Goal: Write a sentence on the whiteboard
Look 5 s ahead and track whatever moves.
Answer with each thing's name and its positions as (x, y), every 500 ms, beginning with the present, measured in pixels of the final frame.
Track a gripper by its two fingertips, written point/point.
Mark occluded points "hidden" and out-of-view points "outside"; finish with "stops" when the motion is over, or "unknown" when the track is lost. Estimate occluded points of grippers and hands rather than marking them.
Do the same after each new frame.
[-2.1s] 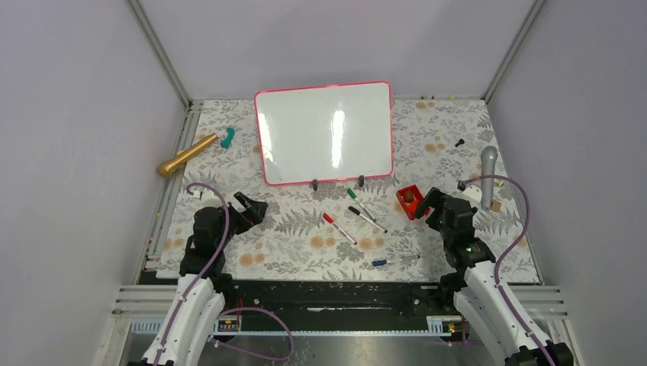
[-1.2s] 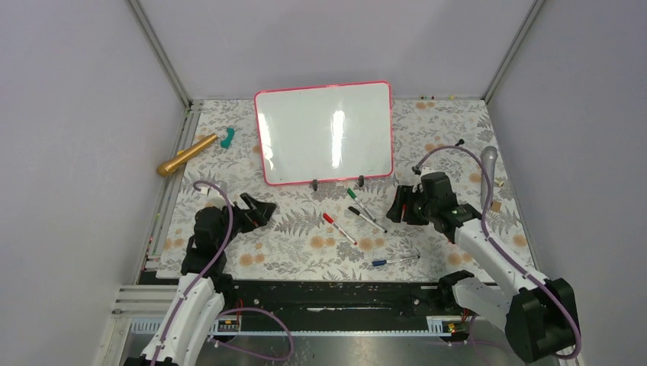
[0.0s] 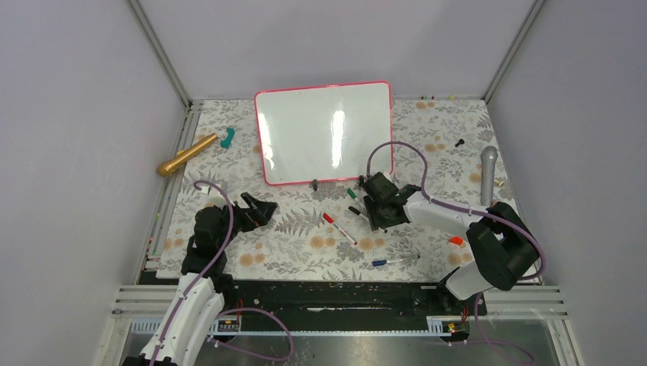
black marker with white barrel: (368, 219) (370, 219) (373, 216) (358, 216) (344, 219) (343, 223) (342, 220) (340, 205) (337, 190) stops
black marker cap: (354, 210) (356, 210) (365, 201) (349, 200) (334, 201) (334, 205) (332, 203) (327, 191) (321, 178) stops
green-capped marker: (361, 204) (361, 204) (374, 194) (375, 193) (375, 193) (375, 193) (375, 193) hidden hidden hidden hidden
robot's left gripper: (256, 209)/(275, 203) (260, 210)/(279, 205) (278, 216)/(295, 213) (306, 203)/(318, 200) (328, 205)/(337, 204) (331, 201)/(338, 200) (336, 200)/(337, 200) (328, 189)/(328, 189) (320, 173)/(320, 172) stops
robot's right gripper: (375, 226)/(389, 222) (373, 228)/(386, 224) (378, 226)/(379, 226) (361, 224)/(362, 224) (350, 233)/(350, 233) (348, 235)/(349, 235) (348, 237)/(349, 237) (341, 217)/(355, 211) (331, 189)/(339, 187) (331, 185)/(336, 183) (331, 183)/(333, 182)

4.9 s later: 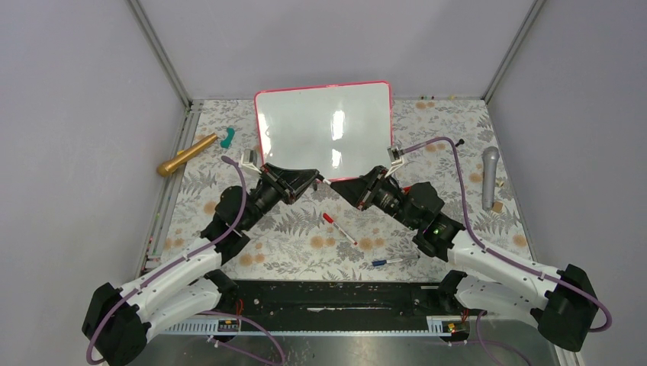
black marker with white barrel: (336, 186) (335, 185) (349, 200) (370, 224) (383, 222) (391, 221) (396, 221) (395, 222) (393, 221) (392, 220) (398, 193)
black marker cap: (318, 176) (317, 175) (280, 164) (277, 202) (281, 227) (287, 234) (295, 227) stops
robot's left gripper: (317, 171)/(317, 170) (316, 170)/(316, 169) (279, 161)/(279, 160) (276, 199)/(277, 198) (283, 232)/(284, 232) (279, 228)/(294, 223) (267, 199)/(285, 191) (237, 158)/(253, 144) (254, 137)/(262, 128) (265, 130)/(270, 127) (277, 148)/(280, 145)
robot's right gripper: (332, 183)/(333, 182) (330, 184)/(330, 184) (346, 199)/(347, 199) (365, 221)/(366, 220) (368, 217)/(370, 217) (382, 220)/(384, 221) (384, 218)/(385, 218) (383, 219)/(385, 219) (380, 219)/(381, 218) (380, 216)/(382, 216) (388, 197)/(390, 196)

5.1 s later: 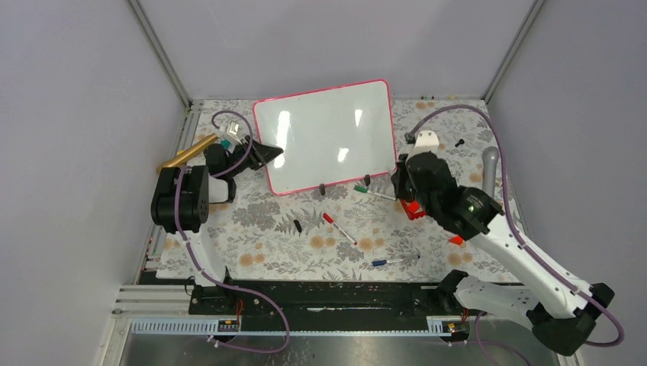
red-framed whiteboard: (326, 136) (326, 136) (327, 136) (328, 137) (333, 142) (336, 145) (336, 145) (336, 145) (338, 150) (342, 157) (345, 165)
black marker with white barrel: (400, 182) (411, 139) (407, 121) (403, 136) (403, 154) (418, 140) (425, 110) (409, 112) (409, 124) (415, 138) (422, 152)
small red box: (412, 202) (412, 202) (412, 202) (412, 202) (412, 202) (412, 202) (412, 202) (412, 202) (415, 208) (418, 216) (421, 223)
robot's left gripper: (278, 151)/(281, 149) (279, 151)/(283, 149) (282, 152)/(284, 151) (289, 151)/(290, 151) (303, 169)/(303, 169) (300, 172)/(302, 172) (282, 163)/(288, 161) (281, 159)/(284, 157) (286, 153)/(288, 152) (291, 158)/(293, 158) (292, 162)/(296, 163)
robot's right gripper: (395, 176)/(397, 176) (407, 130)/(409, 131) (398, 123)/(399, 123) (400, 146)/(401, 147) (390, 167)/(391, 168) (412, 142)/(414, 142) (419, 113)/(420, 114) (396, 115)/(397, 116) (385, 142)/(385, 144) (395, 149)/(396, 150) (399, 157)/(400, 158)

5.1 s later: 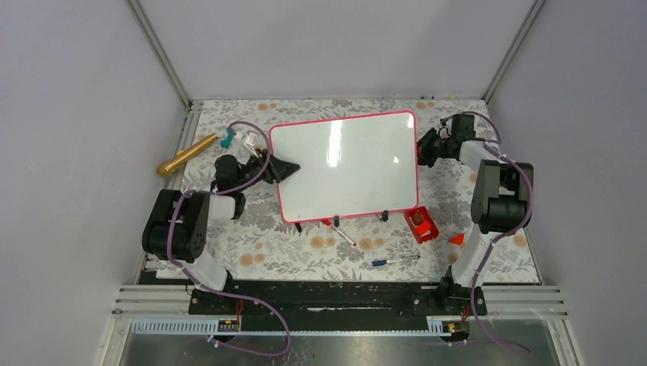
black marker with white barrel: (423, 154) (424, 154) (424, 156) (416, 160) (411, 165) (404, 167) (381, 152) (371, 148) (372, 157) (363, 157) (346, 156)
robot's left gripper: (293, 164)/(298, 164) (273, 159)/(287, 157) (239, 153)/(260, 142) (233, 163)/(253, 149) (219, 165)/(237, 146) (240, 164)/(258, 148) (253, 143)/(271, 134) (253, 160)/(270, 149) (262, 181)/(279, 175) (268, 176)/(286, 177) (274, 177)/(284, 177)
robot's right gripper: (401, 156)/(401, 157) (428, 145)/(429, 147) (442, 145)/(443, 146) (408, 158)/(409, 158) (406, 162)/(407, 163) (398, 165)/(400, 166) (368, 144)/(369, 144) (366, 142)/(368, 142) (369, 156)/(370, 156) (360, 153)/(361, 152) (341, 157)/(343, 156)

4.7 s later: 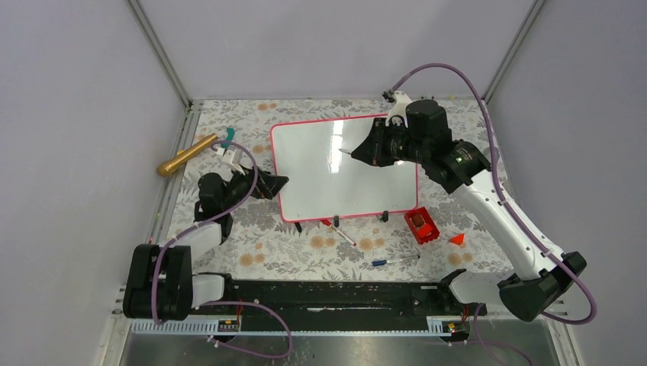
black marker with white barrel: (359, 157) (335, 156) (313, 148) (307, 146) (302, 146) (307, 150) (310, 150) (315, 146) stops
robot's left gripper: (271, 172)/(287, 177) (278, 174)/(285, 176) (285, 175)/(286, 175) (286, 173)/(286, 173) (285, 174)/(288, 174) (286, 171)/(287, 171) (283, 166)/(286, 168) (277, 157)/(282, 160) (274, 148)/(281, 153) stops
robot's right gripper: (354, 154)/(355, 154) (329, 154)/(331, 153) (305, 146)/(307, 146) (297, 143)/(299, 143) (294, 142)/(296, 141) (304, 151)/(306, 150) (306, 148)/(307, 147) (310, 144)/(312, 143) stops

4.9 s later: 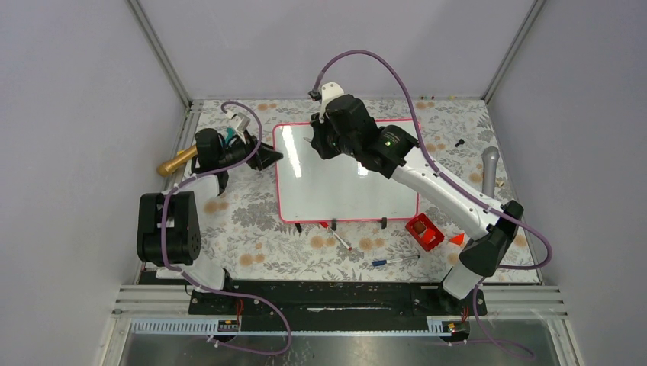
black marker with white barrel: (319, 147) (319, 146) (309, 143) (303, 139) (296, 141) (293, 142) (291, 142) stops
robot's right gripper: (314, 143)/(316, 142) (313, 143)/(315, 142) (302, 141)/(304, 140) (297, 135)/(298, 134) (292, 138)/(294, 137) stops

